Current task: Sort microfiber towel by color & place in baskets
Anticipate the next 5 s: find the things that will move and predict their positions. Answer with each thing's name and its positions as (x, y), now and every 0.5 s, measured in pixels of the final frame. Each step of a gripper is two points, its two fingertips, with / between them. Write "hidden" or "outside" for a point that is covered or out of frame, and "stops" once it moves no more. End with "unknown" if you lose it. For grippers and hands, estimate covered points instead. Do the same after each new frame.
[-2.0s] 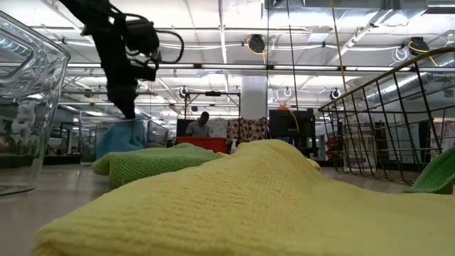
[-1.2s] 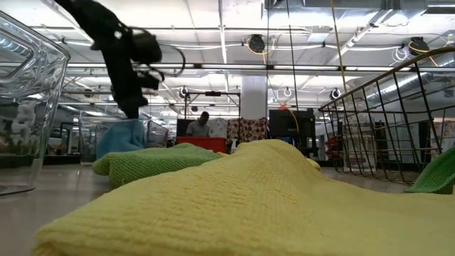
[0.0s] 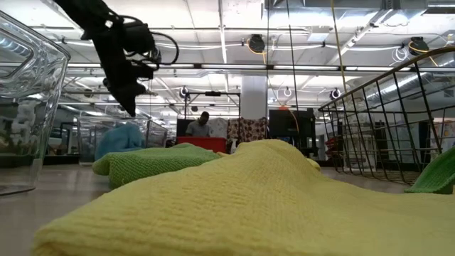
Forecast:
green microfiber towel: (161, 165) (161, 165) (161, 165) (161, 165) (161, 165) (160, 165) (164, 164) (169, 158) (174, 119) (177, 74) (176, 74)
robot's left gripper: (132, 113)/(132, 113) (131, 153)/(132, 153) (132, 118)/(132, 118) (126, 50)/(126, 50) (128, 39)/(128, 39) (125, 55)/(125, 55) (121, 50)/(121, 50) (125, 56)/(125, 56) (144, 43)/(142, 41) (161, 26)/(149, 17) (167, 39)/(153, 33)
robot's right gripper: outside outside outside (191, 73)/(195, 76) (185, 88)/(196, 98) (185, 170)/(199, 169) (187, 188)/(201, 184) (183, 179)/(184, 179) (185, 86)/(185, 86) (188, 54)/(189, 54) (185, 47)/(186, 48)

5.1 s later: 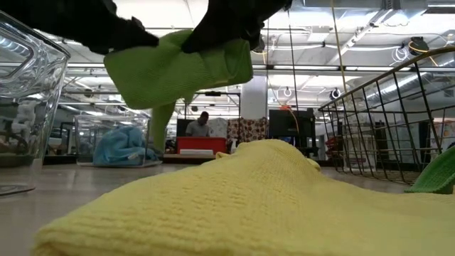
green microfiber towel: (176, 74) (184, 71) (193, 73) (193, 55) (193, 37) (196, 23) (197, 22) (189, 18) (176, 11) (173, 7) (217, 17)
robot's left gripper: (170, 48)/(157, 45) (179, 55)/(168, 53) (182, 66)/(172, 66) (178, 48)/(176, 47) (170, 24)/(169, 24) (171, 2)/(170, 1) (175, 11)/(175, 11) (173, 1)/outside outside outside (166, 11)/outside
robot's right gripper: (185, 46)/(186, 47) (185, 40)/(185, 41) (184, 38)/(185, 38) (199, 23)/(212, 30) outside outside outside outside outside/(180, 3) outside outside

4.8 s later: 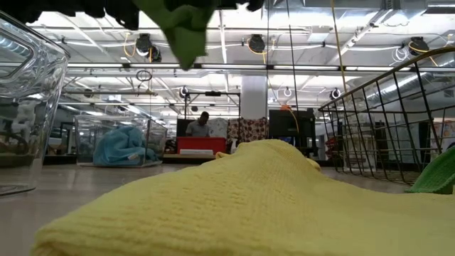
green microfiber towel: (182, 11) (269, 26) (357, 40) (393, 88) (402, 120) (401, 118) (405, 113) (413, 127) (412, 136) (410, 145) (409, 151)
robot's left gripper: outside (167, 17)/(155, 5) (167, 18)/(155, 4) (167, 18)/(155, 4) (167, 18)/(155, 4) (167, 18)/(154, 3) (166, 19)/(154, 3) (166, 18)/(152, 0) (165, 20)/(151, 3) (165, 22)/(150, 6) (164, 24)/(150, 8)
robot's right gripper: (174, 0)/(178, 2) outside (355, 43)/(356, 44) (374, 92)/(376, 92) (390, 127)/(393, 126) (383, 123)/(394, 120) (394, 100)/(409, 93) (393, 77)/(404, 73) (406, 67)/(407, 66) (404, 62)/(404, 65) (448, 3)/(444, 31)

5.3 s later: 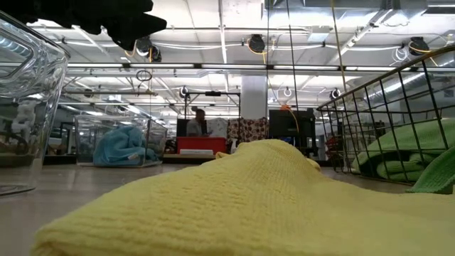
green microfiber towel: (439, 175) (438, 171) (437, 167) (439, 169) (440, 170) (441, 172) (436, 155) (422, 90) (358, 47) (279, 47) (248, 44)
robot's left gripper: (164, 24)/(150, 8) (165, 22)/(150, 6) (165, 22)/(151, 4) (165, 22)/(151, 5) (164, 24)/(150, 8) (164, 25)/(150, 8) (165, 21)/(151, 4) (167, 4)/outside outside outside outside

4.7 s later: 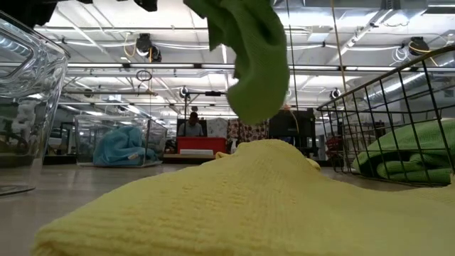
green microfiber towel: (252, 50) (246, 41) (238, 46) (235, 47) (227, 37) (212, 25) (196, 13) (187, 6) hidden hidden (179, 3)
robot's left gripper: outside outside outside outside outside (227, 2)/(227, 2) outside outside outside outside outside
robot's right gripper: outside/(239, 0) outside outside outside outside outside outside outside outside outside outside

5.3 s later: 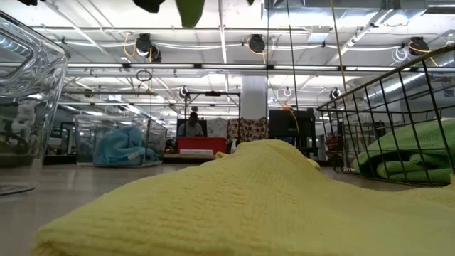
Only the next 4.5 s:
green microfiber towel: (409, 151) (409, 151) (409, 151) (409, 156) (411, 160) stops
green microfiber towel: (195, 3) hidden (348, 31) (392, 97) (402, 121) (404, 127) (405, 129) (409, 137) stops
robot's left gripper: outside outside (181, 1)/outside (180, 4)/outside (180, 5)/outside (180, 6)/outside (181, 4)/outside (180, 4)/outside (186, 18)/(164, 1) (185, 22)/(161, 7)
robot's right gripper: outside outside (360, 48)/(361, 48) (429, 106)/(430, 105) (450, 116)/(454, 113) (446, 58)/outside (398, 108)/(400, 108) (434, 93)/(434, 93) outside (238, 12)/(240, 33)

